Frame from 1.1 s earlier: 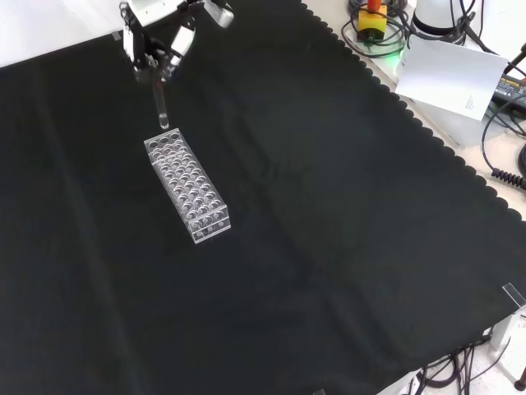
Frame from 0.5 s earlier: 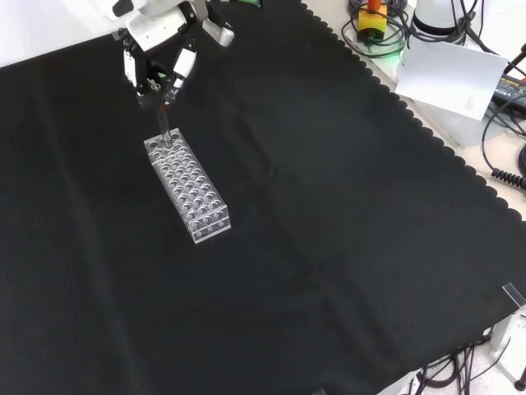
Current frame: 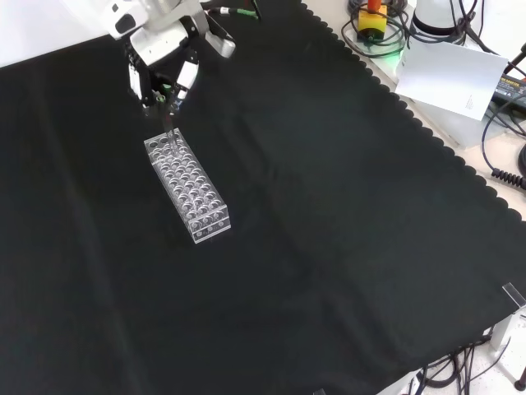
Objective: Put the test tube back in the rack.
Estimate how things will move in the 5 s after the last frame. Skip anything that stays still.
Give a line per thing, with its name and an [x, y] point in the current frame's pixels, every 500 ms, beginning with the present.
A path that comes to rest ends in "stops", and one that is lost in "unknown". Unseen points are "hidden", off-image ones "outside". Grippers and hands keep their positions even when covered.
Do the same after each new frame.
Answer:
clear test tube: [168, 127] [172, 134] [173, 139] [173, 140] [170, 140] [166, 138] [167, 139] [169, 144] [172, 148] [176, 153] [180, 159]
robot's hand: [157, 105] [160, 116] [163, 123] [162, 123] [158, 123] [153, 119] [156, 120] [157, 125] [160, 129] [165, 137] [170, 142]

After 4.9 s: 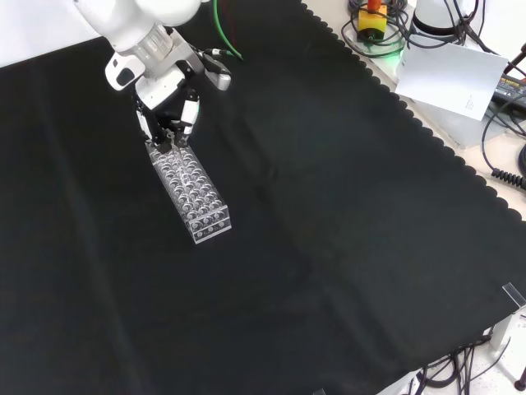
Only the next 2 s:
clear test tube: [179, 158] [184, 165] stops
robot's hand: [168, 141] [176, 151] [183, 160] [184, 160] [172, 155]

